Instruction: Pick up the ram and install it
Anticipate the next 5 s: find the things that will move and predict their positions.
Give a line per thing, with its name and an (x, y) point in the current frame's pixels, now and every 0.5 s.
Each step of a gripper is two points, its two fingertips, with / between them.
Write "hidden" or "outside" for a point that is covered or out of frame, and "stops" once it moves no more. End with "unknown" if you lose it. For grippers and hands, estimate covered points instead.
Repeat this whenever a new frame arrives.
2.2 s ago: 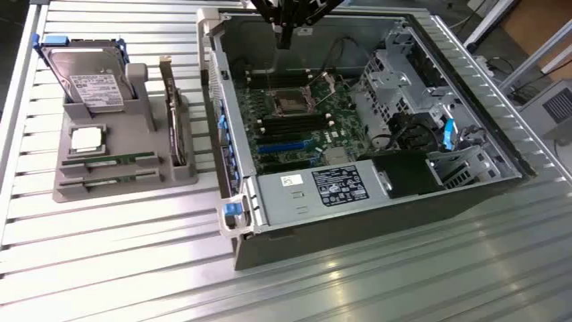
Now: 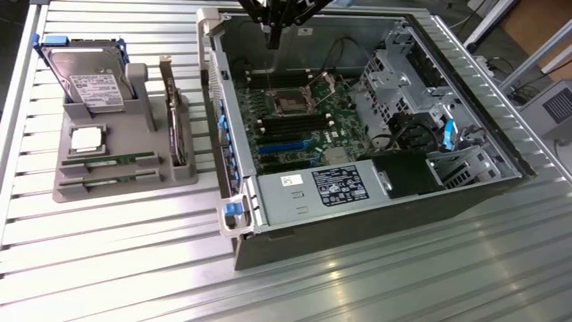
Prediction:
robot gripper: (269, 47)/(276, 47) (267, 47)/(275, 47) (266, 47)/(273, 47) (266, 47)/(273, 47) (264, 48)/(271, 48) (262, 48)/(269, 48) (260, 48)/(267, 48) (257, 48)/(264, 48) (254, 48)/(261, 48) (251, 48)/(258, 48) (248, 48)/(255, 48)

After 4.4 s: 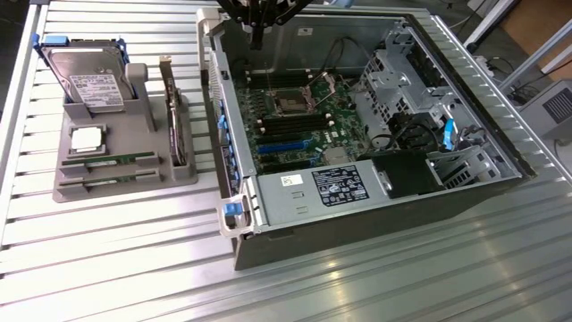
robot gripper: (252, 48)/(259, 48) (249, 48)/(256, 48) (246, 48)/(253, 48) (244, 48)/(251, 48) (242, 48)/(249, 48) (240, 48)/(247, 48) (238, 48)/(245, 48) (235, 48)/(242, 48) (231, 48)/(238, 48) (227, 48)/(235, 48) (223, 48)/(231, 48)

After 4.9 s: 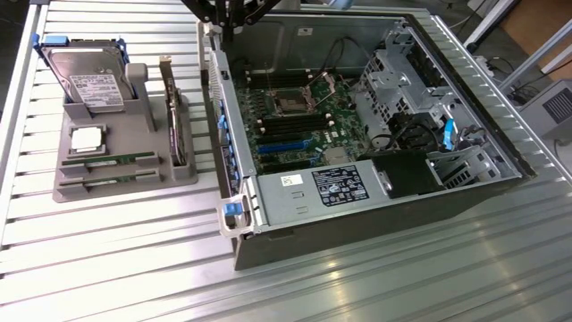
robot gripper: (224, 48)/(231, 48) (220, 49)/(227, 49) (215, 49)/(223, 49) (212, 49)/(219, 49) (209, 49)/(216, 49) (207, 49)/(214, 49) (204, 49)/(211, 49) (199, 49)/(206, 49) (195, 49)/(202, 49) (190, 49)/(198, 49) (186, 50)/(193, 50)

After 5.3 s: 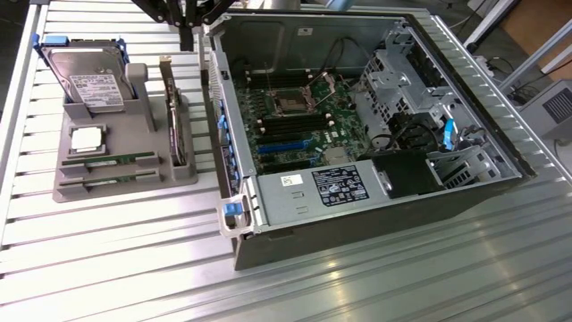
robot gripper: (183, 50)/(190, 50) (178, 50)/(185, 50) (173, 50)/(181, 50) (170, 50)/(177, 50) (166, 50)/(173, 50) (163, 50)/(170, 50) (158, 50)/(165, 50) (153, 50)/(160, 50) (149, 50)/(156, 50) (141, 51)/(148, 51) (134, 51)/(141, 51)

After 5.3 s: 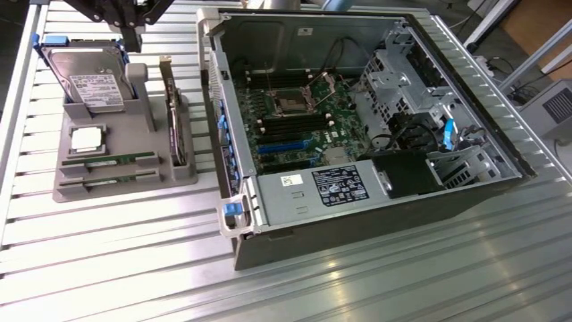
robot gripper: (130, 51)/(137, 51) (124, 51)/(131, 51) (120, 51)/(127, 51) (117, 51)/(125, 51) (117, 52)/(125, 52) (117, 56)/(125, 56) (117, 63)/(125, 62) (117, 71)/(125, 71) (117, 80)/(125, 79) (117, 87)/(125, 86) (117, 87)/(125, 86)

